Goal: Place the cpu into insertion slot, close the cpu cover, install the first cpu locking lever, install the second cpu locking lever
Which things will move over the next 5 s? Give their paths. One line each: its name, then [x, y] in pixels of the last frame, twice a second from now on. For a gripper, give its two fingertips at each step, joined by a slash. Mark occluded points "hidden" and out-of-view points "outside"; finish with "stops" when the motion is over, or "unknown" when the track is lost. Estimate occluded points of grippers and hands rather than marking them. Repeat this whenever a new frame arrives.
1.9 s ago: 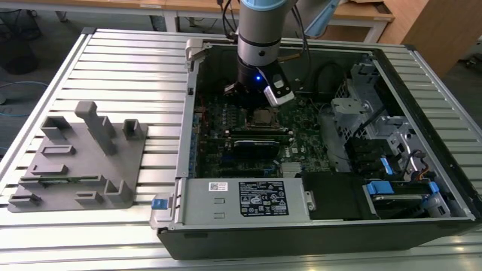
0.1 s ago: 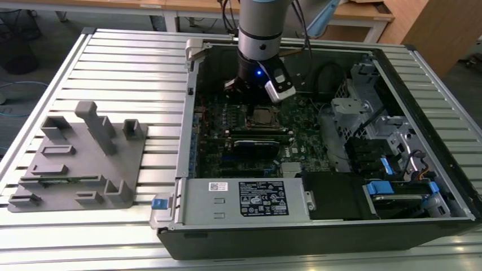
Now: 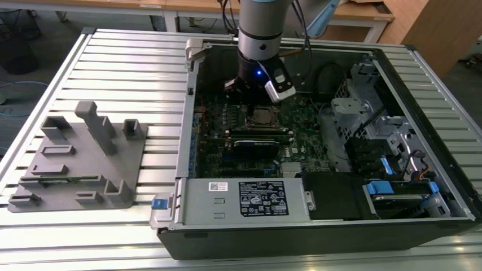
gripper: [250, 120]/[250, 120] [252, 120]/[252, 120] [259, 120]/[258, 120] [263, 120]/[263, 120] [264, 120]/[264, 120] [264, 120]/[264, 120] [264, 119]/[264, 119] [265, 117]/[264, 117] [265, 113]/[265, 113] [267, 108]/[266, 108] [267, 106]/[267, 106]

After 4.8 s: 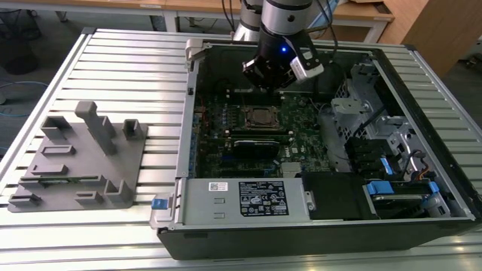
gripper: [267, 106]/[267, 106] [267, 106]/[267, 106] [266, 106]/[266, 106] [263, 107]/[263, 107] [259, 107]/[259, 107] [256, 107]/[256, 107] [256, 107]/[256, 107] [256, 107]/[255, 107] [254, 107]/[254, 107] [251, 107]/[251, 107] [246, 108]/[245, 108]

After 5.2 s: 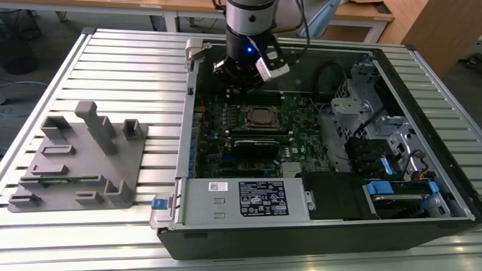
gripper: [244, 108]/[243, 108] [240, 108]/[240, 108] [240, 108]/[240, 108] [239, 107]/[239, 107] [237, 107]/[237, 107] [237, 106]/[236, 106] [237, 104]/[236, 104] [237, 103]/[236, 103] [236, 103]/[235, 103] [235, 103]/[235, 103] [234, 99]/[234, 99]

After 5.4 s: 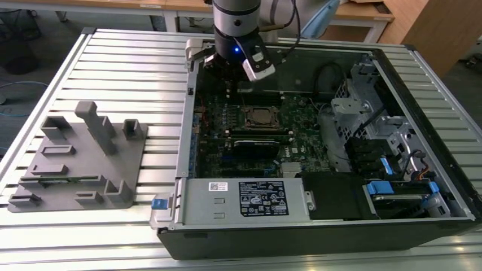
metal cpu locking lever: [243, 99] [243, 99] [243, 99] [244, 98] [245, 98] [245, 98] [245, 98] [246, 97] [253, 99] [258, 100] [258, 100]
gripper: [234, 98]/[234, 98] [234, 96]/[234, 96] [235, 96]/[235, 96] [238, 96]/[237, 96] [240, 95]/[240, 96] [241, 95]/[240, 96] [241, 95]/[241, 96] [242, 96]/[242, 96] [244, 96]/[244, 96] stops

